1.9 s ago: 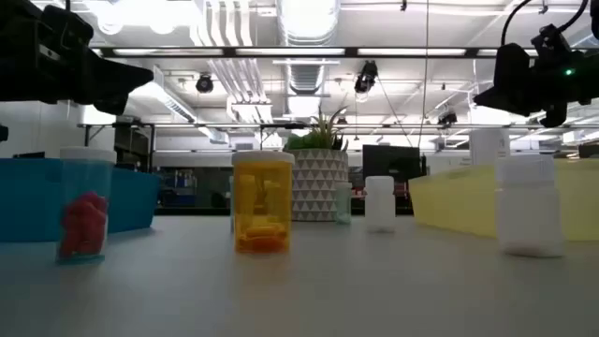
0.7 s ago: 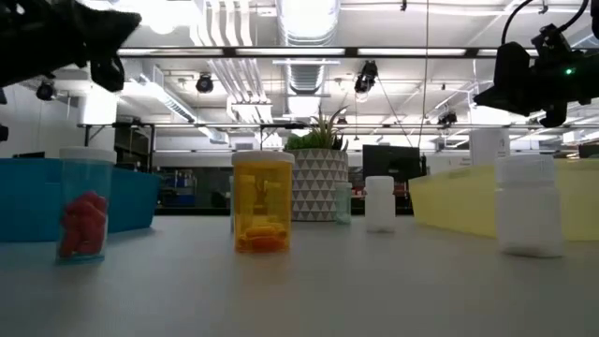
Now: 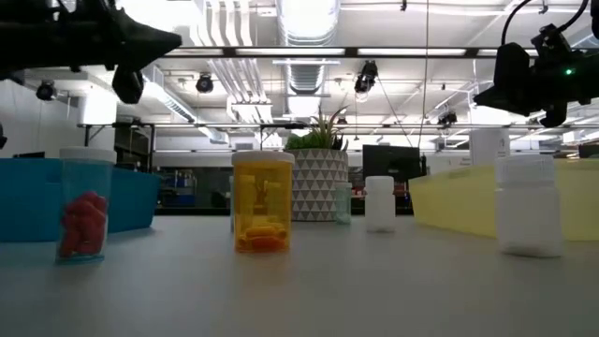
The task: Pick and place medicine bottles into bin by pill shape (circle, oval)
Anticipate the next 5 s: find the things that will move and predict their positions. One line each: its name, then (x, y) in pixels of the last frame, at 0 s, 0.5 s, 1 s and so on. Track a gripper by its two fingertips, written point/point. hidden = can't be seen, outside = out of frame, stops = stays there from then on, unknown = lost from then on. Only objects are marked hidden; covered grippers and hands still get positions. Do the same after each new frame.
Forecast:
small clear teal pill bottle: (242, 204) (242, 204) (242, 204) (242, 204) (242, 204) (242, 204) (242, 204) (242, 204) (242, 204) (243, 204) (261, 179)
robot's left gripper: (186, 52)/(186, 52) (240, 63)/(240, 63) (262, 100)/(262, 100) (266, 110)/(266, 110) (262, 124)/(263, 114) (254, 146)/(253, 140) (249, 156)/(245, 153) (245, 178)/(234, 181) (246, 182)/(238, 185) (245, 182)/(241, 184) (262, 157)/(259, 158)

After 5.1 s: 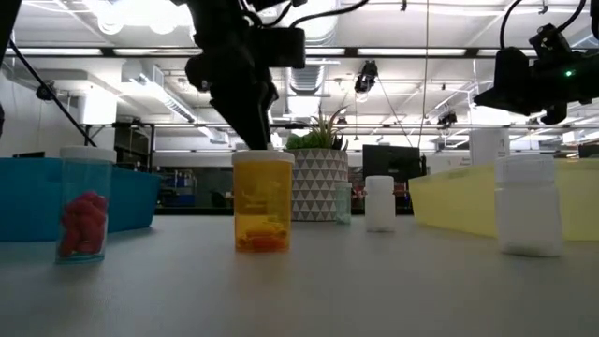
small clear teal pill bottle: (265, 173) (276, 140) (286, 113) (283, 111) (261, 92) (206, 66) (150, 69) hidden hidden hidden hidden
robot's left gripper: (265, 151)/(263, 151) (283, 102)/(280, 100) (286, 94)/(283, 92) (287, 95)/(282, 94) (264, 75)/(257, 74) (209, 50)/(200, 47) (129, 72)/(121, 69) (99, 145)/(94, 146) (106, 173)/(101, 176) (109, 175)/(103, 178) (107, 172)/(95, 179)
robot's right gripper: (474, 109)/(476, 110) (465, 102)/(466, 103) (449, 52)/(447, 55) (401, 63)/(399, 65) (347, 60)/(346, 62) (320, 54)/(320, 56) stops

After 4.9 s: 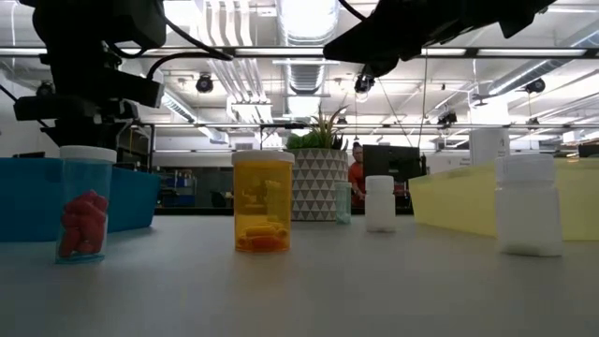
robot's left gripper: (108, 174)/(98, 179) (132, 136)/(120, 138) (250, 60)/(240, 62) (252, 41)/(250, 47) (231, 35)/(229, 41) (228, 32)/(227, 38) stops
robot's right gripper: (322, 51)/(321, 53) (323, 46)/(323, 49) (348, 81)/(348, 84) (389, 88)/(391, 91) (385, 126)/(389, 128) (365, 161)/(389, 167) (364, 191)/(388, 193) (362, 188)/(374, 190) (319, 96)/(326, 108) outside outside

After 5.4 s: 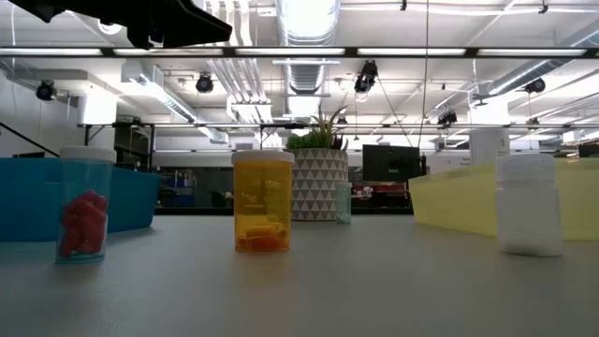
white pill bottle: hidden (299, 3) (295, 36) (277, 72) (254, 69) (245, 56) (241, 43) (238, 20) (240, 9) (246, 9) (246, 8)
robot's left gripper: (229, 30)/(228, 36) (229, 31)/(227, 36) (228, 37)/(227, 37) (234, 61)/(230, 50) (251, 87)/(248, 79) (257, 72)/(255, 60) (256, 69)/(254, 63) (257, 20)/(251, 9) (258, 22)/(253, 12) (266, 22)/(262, 11) (267, 17)/(263, 6)
robot's right gripper: outside outside (319, 48)/(328, 58) (272, 51)/(279, 58) (253, 44)/(261, 51) (241, 28)/(251, 38) (240, 23)/(254, 38) outside/(285, 15) outside outside/(254, 2) outside/(251, 1)

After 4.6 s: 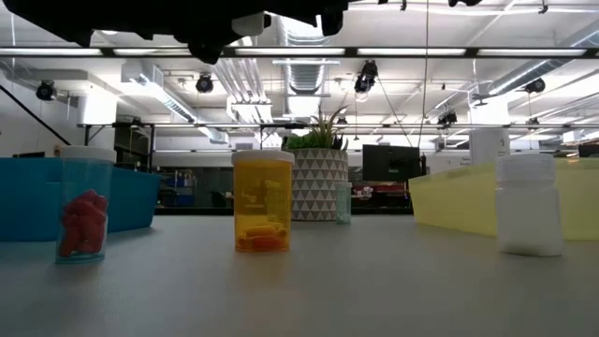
white pill bottle: (247, 9) (246, 7) (245, 7) (261, 30) (277, 53) (280, 59) (281, 59) (227, 91) (160, 132) (107, 170) hidden
robot's left gripper: (267, 19)/(264, 8) (267, 17)/(263, 6) (267, 19)/(263, 3) (253, 29)/(243, 11) (275, 38)/(272, 20) (278, 38)/(277, 26) (279, 41)/(278, 33) (243, 57)/(241, 48) (121, 113)/(115, 105) (117, 165)/(111, 163) (115, 177)/(108, 177)
robot's right gripper: outside/(254, 4) outside outside (264, 28)/(270, 36) (272, 50)/(278, 56) (271, 50)/(278, 55) (271, 49)/(278, 56) (302, 34)/(310, 47) (322, 47)/(329, 59) (317, 53)/(325, 65) (316, 52)/(324, 64)

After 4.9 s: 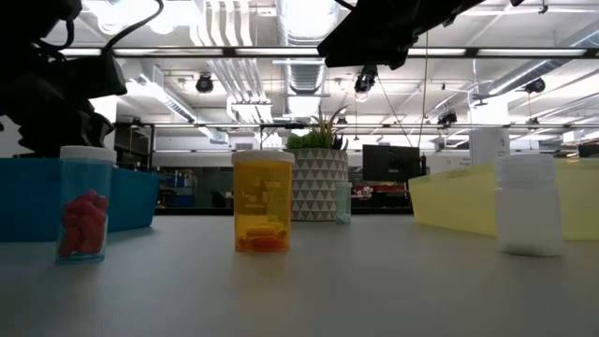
robot's left gripper: (114, 179)/(108, 179) (114, 170)/(104, 169) (126, 140)/(117, 132) (187, 29)/(174, 18) (209, 22)/(202, 20) (211, 44)/(206, 45) stops
robot's right gripper: (316, 52)/(324, 64) (316, 52)/(324, 64) (317, 52)/(325, 64) (316, 51)/(326, 67) (314, 50)/(323, 73) (325, 26)/(331, 61) (317, 81)/(322, 101) (298, 105)/(304, 115) (274, 125)/(285, 134) (244, 160)/(262, 167) (243, 168)/(256, 174)

